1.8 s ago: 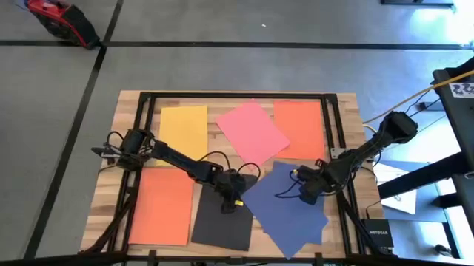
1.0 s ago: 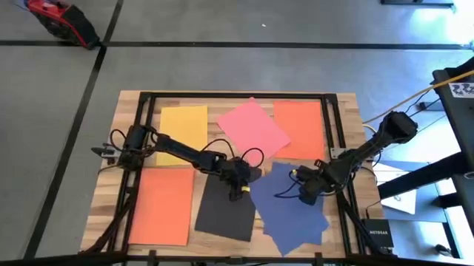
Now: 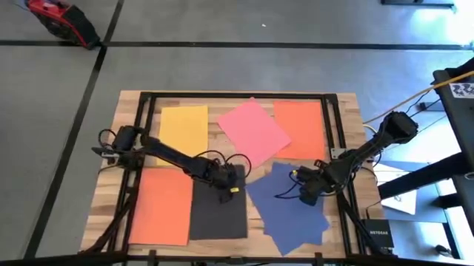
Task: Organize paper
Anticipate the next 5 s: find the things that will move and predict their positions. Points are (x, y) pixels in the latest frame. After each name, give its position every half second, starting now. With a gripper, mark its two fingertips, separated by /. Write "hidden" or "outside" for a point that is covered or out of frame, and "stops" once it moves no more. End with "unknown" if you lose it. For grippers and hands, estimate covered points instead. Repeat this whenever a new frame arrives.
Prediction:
black paper: (218, 202) (227, 206) (236, 210) (227, 211) (220, 209) stops
left gripper: (238, 183)/(237, 179) (237, 185)/(237, 181) (236, 188)/(236, 184) (230, 191)/(230, 188) (228, 188)/(228, 185) (235, 191)/(235, 187) (242, 190)/(242, 186) (250, 188)/(249, 184) (257, 186)/(256, 182) stops

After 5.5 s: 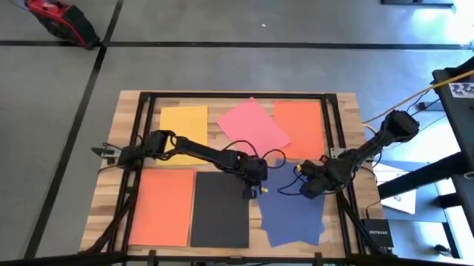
left gripper: (261, 185)/(260, 182) (260, 183)/(259, 179) (258, 180)/(258, 176) (258, 178)/(257, 175) (259, 179)/(258, 175) (252, 188)/(252, 184) (248, 200)/(249, 196) (253, 194)/(253, 190) (253, 193)/(253, 189) stops
right gripper: (304, 190)/(302, 186) (304, 190)/(302, 186) (304, 190)/(302, 186) (303, 191)/(301, 187) (301, 192)/(298, 188) (310, 203)/(308, 200) (324, 214)/(322, 211) (324, 208)/(321, 205) (323, 207)/(320, 205) (322, 206)/(319, 203) (320, 204)/(317, 200)

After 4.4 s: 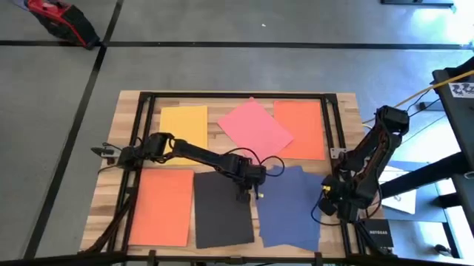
left gripper: (253, 192)/(253, 188) (255, 191)/(255, 188) (258, 191)/(258, 187) (259, 190)/(259, 186) (259, 190)/(259, 186) (260, 190)/(260, 186) (265, 188)/(265, 185) (269, 186)/(268, 183) (259, 191)/(259, 187) stops
right gripper: (322, 207)/(319, 204) (321, 204)/(318, 201) (319, 202)/(316, 198) (317, 200)/(314, 196) (316, 201)/(313, 197) (316, 201)/(313, 197) (314, 199)/(311, 195) (313, 198)/(310, 194) stops

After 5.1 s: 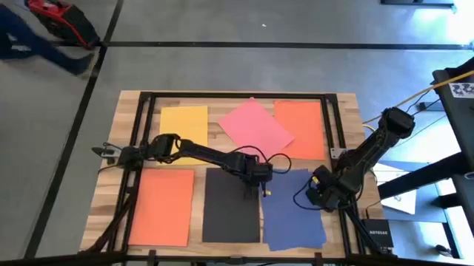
left gripper: (261, 191)/(261, 187) (260, 191)/(260, 187) (258, 191)/(258, 188) (258, 197)/(258, 194) (276, 199)/(276, 195) (287, 196)/(287, 194) (279, 185)/(279, 183) (255, 182)/(255, 180) (246, 200)/(246, 197) (236, 202)/(236, 198) (226, 205)/(227, 201)
right gripper: (310, 197)/(307, 193) (310, 197)/(307, 193) (310, 198)/(307, 194) (313, 201)/(310, 197) (314, 202)/(311, 199) (314, 203)/(311, 199) (313, 204)/(310, 201) stops

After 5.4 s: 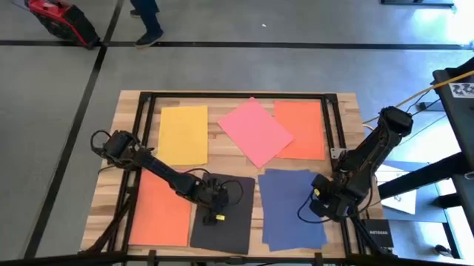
left gripper: (221, 208)/(222, 205) (225, 207)/(226, 204) (229, 206)/(230, 203) (233, 205)/(234, 202) (233, 207)/(233, 203) (235, 208)/(236, 205) (248, 205)/(248, 201) (258, 200)/(259, 197) (261, 195)/(261, 191) (261, 192)/(261, 188) (262, 191)/(262, 188)
right gripper: (313, 208)/(310, 204) (312, 205)/(310, 201) (311, 203)/(310, 198) (310, 201)/(310, 195) (313, 203)/(313, 197) (313, 214)/(313, 208) (314, 219)/(314, 212) (316, 222)/(316, 216) stops

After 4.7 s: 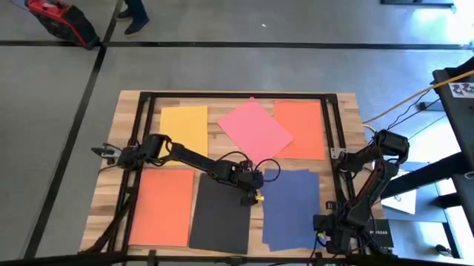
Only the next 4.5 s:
left gripper: (261, 191)/(261, 188) (263, 191)/(263, 188) (263, 191)/(263, 187) (263, 191)/(263, 187) (264, 191)/(264, 187) (265, 191)/(265, 186) (263, 195)/(263, 182) (264, 195)/(265, 179) stops

